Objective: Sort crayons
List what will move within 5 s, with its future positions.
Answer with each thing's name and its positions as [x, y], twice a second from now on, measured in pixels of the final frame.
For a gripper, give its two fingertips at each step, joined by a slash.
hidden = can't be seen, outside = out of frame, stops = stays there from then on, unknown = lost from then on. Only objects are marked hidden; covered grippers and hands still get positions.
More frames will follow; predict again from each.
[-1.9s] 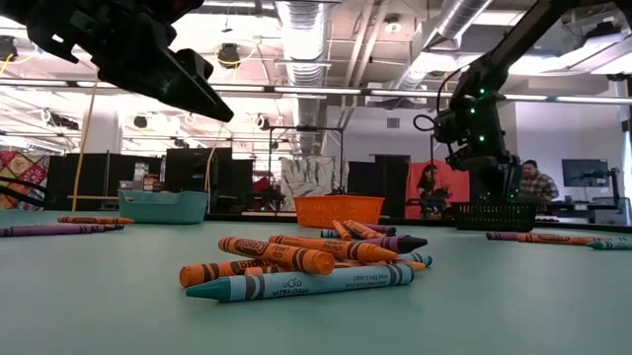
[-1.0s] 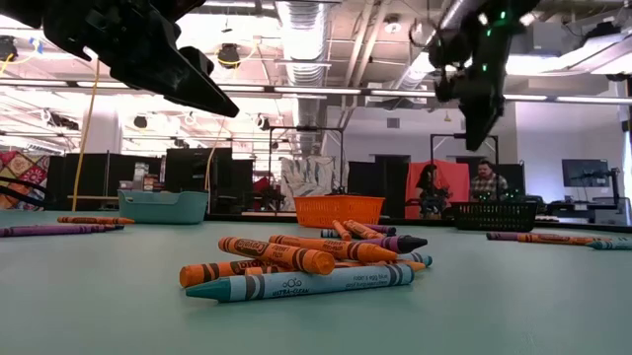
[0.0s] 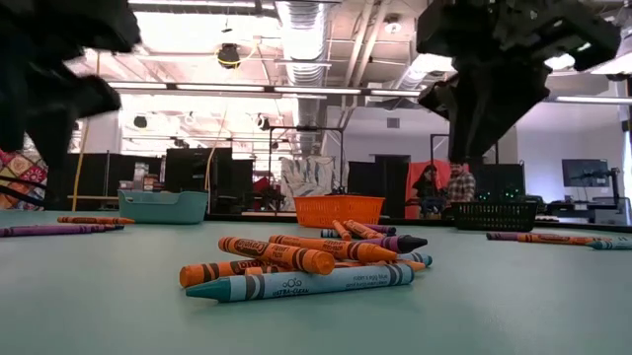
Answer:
orange crayon: hidden hidden hidden hidden hidden hidden hidden [149, 99] [264, 18] hidden [280, 240]
robot's left gripper: [54, 165]/[15, 152] outside outside outside outside outside [2, 212]/[1, 212] [216, 58]/[216, 58] outside outside [293, 5]/[293, 5]
robot's right gripper: [471, 159]/[455, 163] [451, 178]/[436, 179] [444, 177]/[429, 179] [441, 176]/[427, 177] [444, 175]/[429, 177] [447, 175]/[432, 176] [443, 173]/[428, 174] [347, 89]/[337, 93] outside outside [309, 75]/[305, 77]

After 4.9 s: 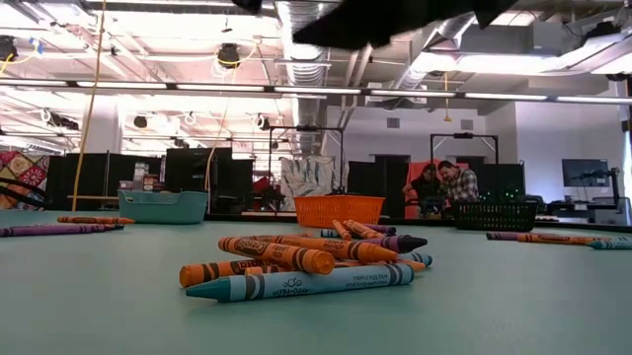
orange crayon: [280, 240] [280, 240] [280, 240] [288, 216] [297, 186] [326, 158] [338, 174] hidden hidden hidden hidden
robot's left gripper: outside [248, 91]/[244, 89] [226, 100]/[216, 95] [227, 100]/[217, 95] [191, 125]/[179, 122] [169, 154]/[155, 152] [153, 161]/[135, 160] [124, 166]/[99, 160] [24, 196]/outside outside outside
robot's right gripper: [299, 41]/[296, 46] [305, 194]/[300, 190] [301, 246]/[293, 241] [306, 251]/[306, 250] [300, 192]/[300, 192] [333, 144]/[333, 144] [347, 180]/[347, 180] [345, 197]/[345, 197] [343, 199]/[346, 200] stops

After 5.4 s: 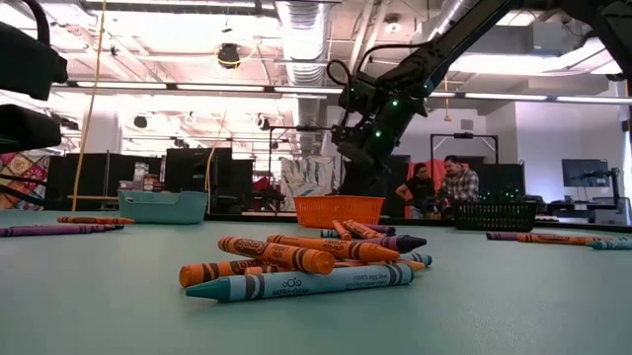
purple crayon: hidden hidden [153, 158] [266, 88] [325, 23] [339, 5] hidden hidden hidden [357, 43] [420, 132]
robot's left gripper: outside outside [190, 162]/[190, 162] [303, 61]/[303, 61] outside outside outside outside outside outside [297, 109]/[281, 102]
robot's right gripper: [340, 201]/[343, 201] [341, 203]/[344, 203] [362, 154]/[363, 155] [405, 48]/[401, 53] [392, 25]/[387, 30] outside outside outside outside [343, 36]/[343, 36] [428, 155]/[428, 155]

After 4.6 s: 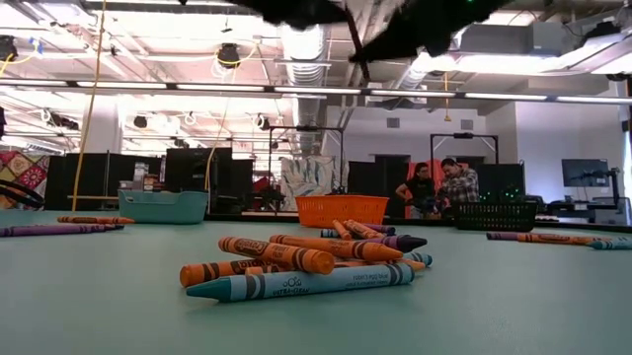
purple crayon: [357, 43] [436, 154] hidden hidden hidden hidden hidden hidden hidden hidden hidden
orange crayon: [96, 220] [96, 220] [96, 220] [96, 220] [96, 220] [96, 220] [96, 220] [96, 220] [110, 213] [129, 204] [161, 194]
robot's left gripper: [349, 19]/[345, 16] [287, 124]/[270, 118] [261, 151]/[237, 144] [259, 148]/[234, 139] [259, 150]/[235, 144] [209, 183]/[196, 188] [148, 179]/[133, 183] [132, 220]/[117, 227] [124, 232]/[122, 232] [148, 222]/[147, 222] [194, 199]/[194, 199]
robot's right gripper: [355, 68]/[355, 68] [439, 163]/[439, 163] [483, 187]/[483, 187] [490, 212]/[491, 211] [490, 190]/[495, 186] [479, 167]/[482, 166] [457, 157]/[457, 156] [451, 153]/[452, 153] [445, 151]/[446, 151] stops

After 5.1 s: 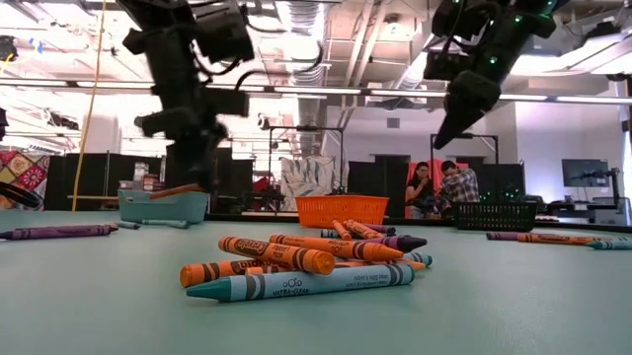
orange crayon: [179, 190] [266, 120] [322, 65] [324, 56] [321, 64] [332, 111] [356, 137] [356, 145] [350, 170] hidden hidden
robot's left gripper: [214, 191]/[214, 191] [319, 105]/[318, 105] [342, 18]/[342, 17] [341, 16]/[341, 15] [340, 26]/[339, 25] [332, 82]/[332, 78] [304, 124]/[306, 120] [290, 113]/[284, 103] [269, 109]/[255, 99] [266, 114]/[254, 105] [265, 115]/[253, 106]
robot's right gripper: [434, 146]/[434, 147] [393, 114]/[390, 117] [350, 71]/[349, 77] [308, 62]/[308, 68] [310, 72]/[310, 73] [326, 119]/[326, 119] [353, 149]/[353, 149] [348, 147]/[348, 147] [345, 183]/[346, 183] [347, 190]/[347, 190] [351, 193]/[353, 194]

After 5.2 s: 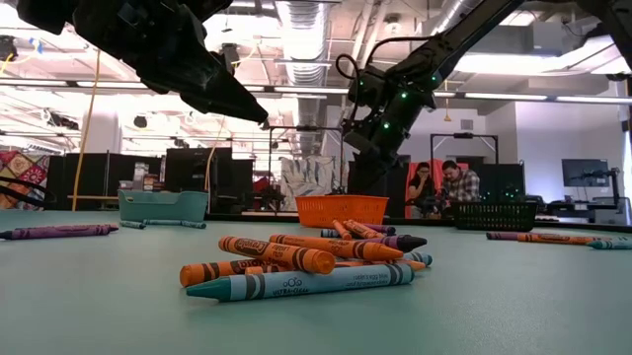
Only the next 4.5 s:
orange crayon: hidden hidden hidden hidden hidden hidden hidden hidden [96, 170] [183, 133]
robot's left gripper: [265, 115]/[253, 106] [257, 128]/[244, 122] [195, 193]/[170, 192] [74, 178]/[4, 164] outside outside outside outside [148, 164]/[146, 164] [235, 132]/[234, 132]
robot's right gripper: [350, 193]/[353, 194] [334, 171]/[336, 172] [348, 155]/[347, 156] [374, 143]/[369, 145] [391, 126]/[382, 129] [399, 120]/[390, 123] [392, 117]/[383, 120] [416, 129]/[406, 132] [426, 160]/[418, 160] [431, 222]/[425, 219]

